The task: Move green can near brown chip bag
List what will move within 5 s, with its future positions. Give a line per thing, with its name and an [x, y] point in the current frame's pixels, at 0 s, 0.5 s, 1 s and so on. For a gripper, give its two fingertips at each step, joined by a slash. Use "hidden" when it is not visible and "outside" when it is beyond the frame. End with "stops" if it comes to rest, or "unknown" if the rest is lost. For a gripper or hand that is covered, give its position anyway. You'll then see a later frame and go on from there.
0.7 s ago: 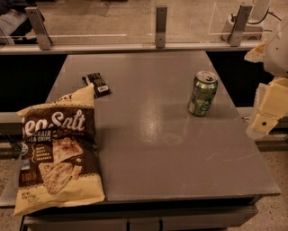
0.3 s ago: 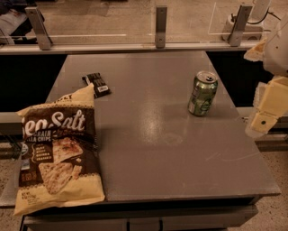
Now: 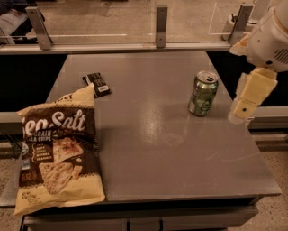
green soda can: [203, 94] [203, 94] [203, 94] [203, 94] [203, 94] [203, 93] [203, 92] [199, 91] [181, 90] [163, 90] [156, 92]
robot gripper: [234, 120]/[231, 51] [207, 106]/[212, 48] [193, 102]/[201, 51] [188, 104]/[198, 56] [192, 106]/[202, 59] [197, 104]/[207, 66] [195, 100]/[201, 80] [192, 98]/[197, 79] [175, 98]/[178, 78] [159, 98]/[161, 77] [152, 102]/[153, 80]

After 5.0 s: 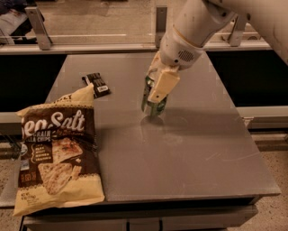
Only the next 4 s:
green soda can: [156, 92] [131, 105] [119, 114] [116, 119] stops
robot gripper: [152, 102]/[153, 80] [130, 116]/[127, 92] [120, 126]/[115, 100] [117, 131]/[111, 105] [115, 132]/[110, 105] [121, 137]/[102, 93] [126, 143]/[94, 81] [136, 140]/[101, 74] [164, 128]/[126, 54]

